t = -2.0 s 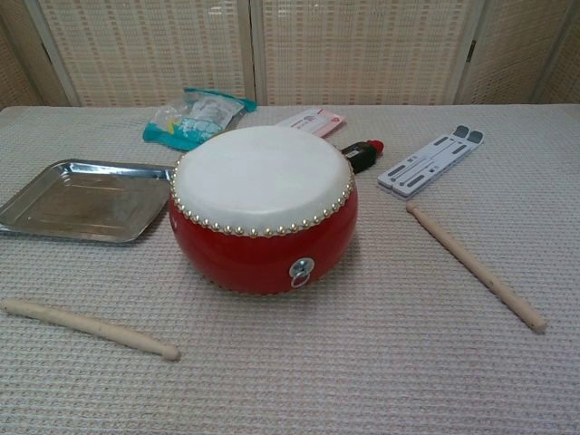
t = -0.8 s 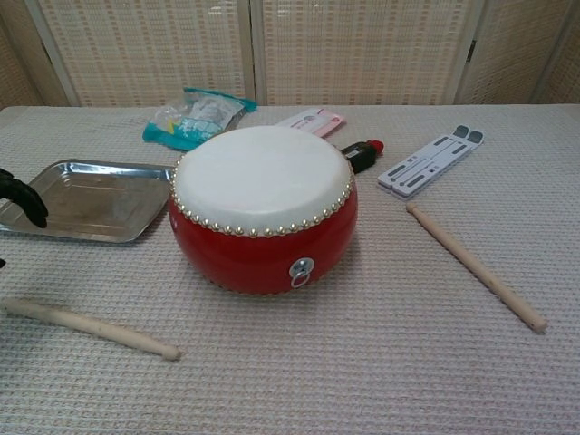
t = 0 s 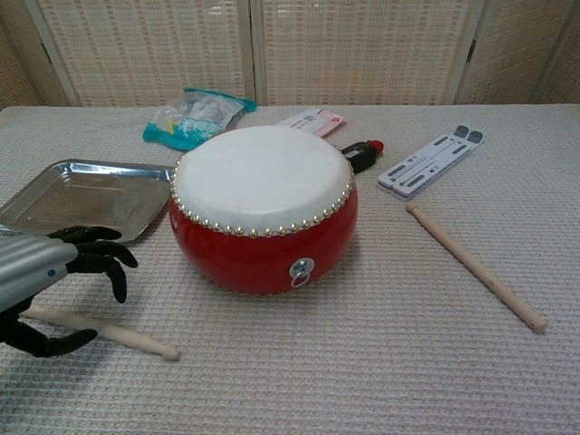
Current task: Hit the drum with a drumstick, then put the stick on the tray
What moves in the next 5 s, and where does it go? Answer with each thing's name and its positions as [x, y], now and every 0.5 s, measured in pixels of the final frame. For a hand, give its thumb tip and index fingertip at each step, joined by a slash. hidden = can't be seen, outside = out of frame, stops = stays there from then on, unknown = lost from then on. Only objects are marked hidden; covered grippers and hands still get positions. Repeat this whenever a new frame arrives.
wooden drumstick: [90, 326] [90, 326] [90, 326] [92, 322] [93, 313] [73, 253] [51, 216] [57, 217] [66, 219] [81, 234] [48, 252]
five-fingered robot hand: [95, 333]/[122, 301] [112, 348]/[130, 318] [113, 343]/[126, 323] [113, 335]/[123, 321] [113, 322]/[121, 306] [78, 247]/[88, 237] [42, 193]/[54, 185] [47, 194]/[60, 187] [54, 195]/[67, 188] [72, 221]/[85, 193] [77, 223]/[92, 191]

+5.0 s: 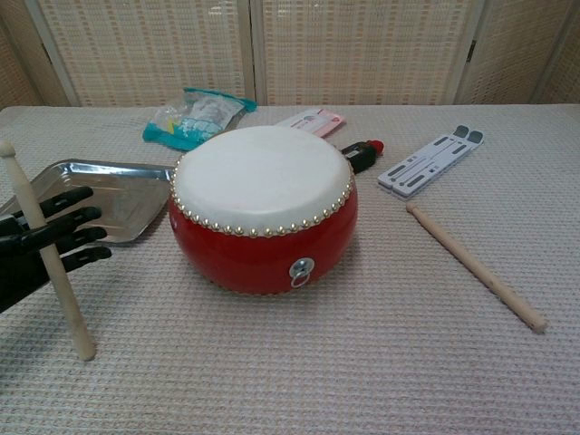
wooden drumstick: [48, 252] [44, 256] [43, 258] [38, 259] [35, 267] [36, 274] [43, 290] [36, 291] [21, 283] [7, 266] [26, 279]
five-fingered robot hand: [77, 223]/[92, 191] [80, 238]/[83, 205] [86, 261]/[84, 221] [84, 278]/[72, 253] [90, 303]/[59, 287] [96, 320]/[53, 308] [94, 330]/[40, 314] [92, 333]/[24, 314] [86, 305]/[0, 293] [74, 288]/[0, 274] [95, 345]/[14, 327]

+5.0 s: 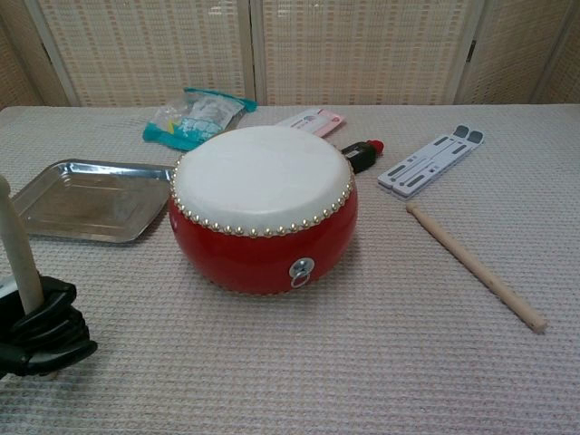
wooden drumstick: [26, 279] [31, 282] [34, 279] [40, 189] [98, 141] [131, 138] [142, 135] [153, 138] [160, 126] [165, 136] [167, 147]
five-fingered robot hand: [95, 345]/[14, 327] [95, 333]/[11, 337] [92, 320]/[7, 328] [73, 219]/[16, 209] [91, 159]/[56, 153] [115, 156]/[84, 151] [125, 154]/[94, 149] [132, 156]/[102, 150] [141, 149]/[110, 143] [144, 155]/[114, 149] [144, 161]/[116, 156]

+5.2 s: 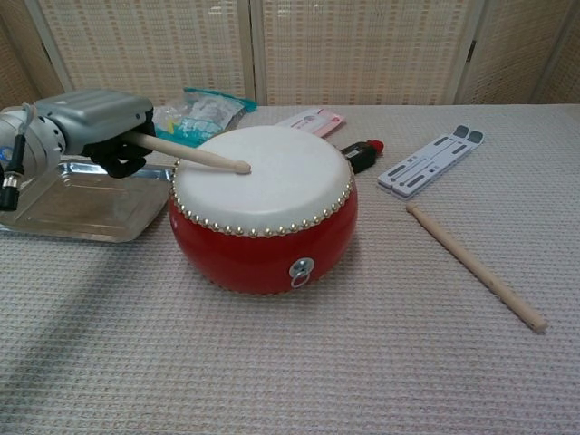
wooden drumstick: [169, 148] [167, 110] [167, 129] [163, 129] [156, 140] [156, 127] [155, 126] [133, 109] [110, 102] [126, 146] [129, 164]
five-fingered robot hand: [144, 161]/[117, 157] [147, 136]/[115, 129] [141, 146]/[112, 141] [139, 147]/[110, 142] [130, 156]/[103, 151] [133, 148]/[104, 142] [132, 146]/[103, 140] [112, 131]/[84, 125] [92, 126]/[67, 121] [105, 160]/[92, 156] [109, 175]/[126, 150]

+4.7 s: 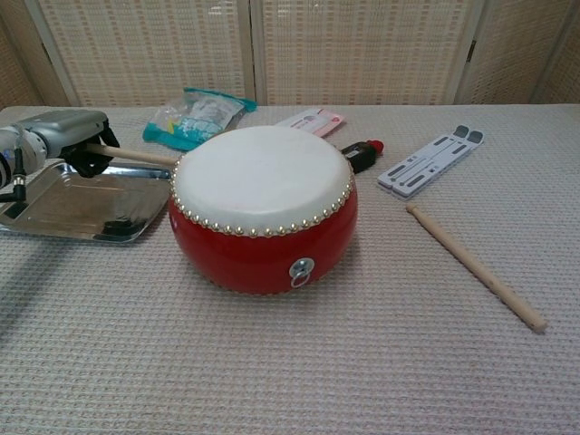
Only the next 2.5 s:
wooden drumstick: [130, 155] [129, 169] [129, 182] [130, 191] stops
five-fingered robot hand: [108, 165]/[107, 160] [110, 181]/[139, 142] [101, 186]/[132, 134] [69, 169]/[97, 104] [30, 140]/[49, 66] outside

